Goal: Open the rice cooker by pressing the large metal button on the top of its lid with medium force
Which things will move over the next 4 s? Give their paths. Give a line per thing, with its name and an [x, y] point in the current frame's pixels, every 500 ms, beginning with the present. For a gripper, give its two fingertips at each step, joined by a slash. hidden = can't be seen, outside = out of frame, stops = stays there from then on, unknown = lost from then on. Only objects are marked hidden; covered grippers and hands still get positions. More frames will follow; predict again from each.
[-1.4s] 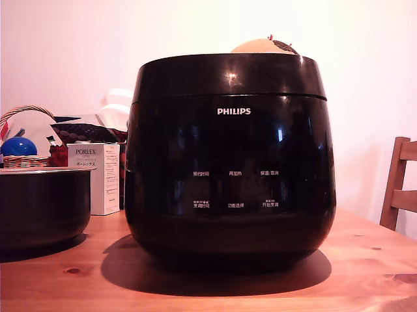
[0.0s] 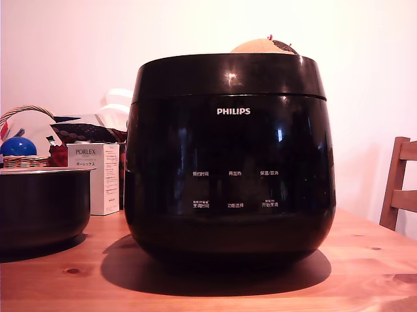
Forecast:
black rice cooker lid: [229, 77] [229, 77] [229, 77] [229, 77] [229, 77] [229, 77] [229, 75] [228, 63] [224, 48]
black robot gripper: outside outside [210, 3]/[209, 0] [227, 34]/[225, 32] [243, 66]/[241, 63] [244, 68]/[242, 65] [239, 64]/[237, 61] [191, 44]/[190, 41] [118, 42]/[121, 37]

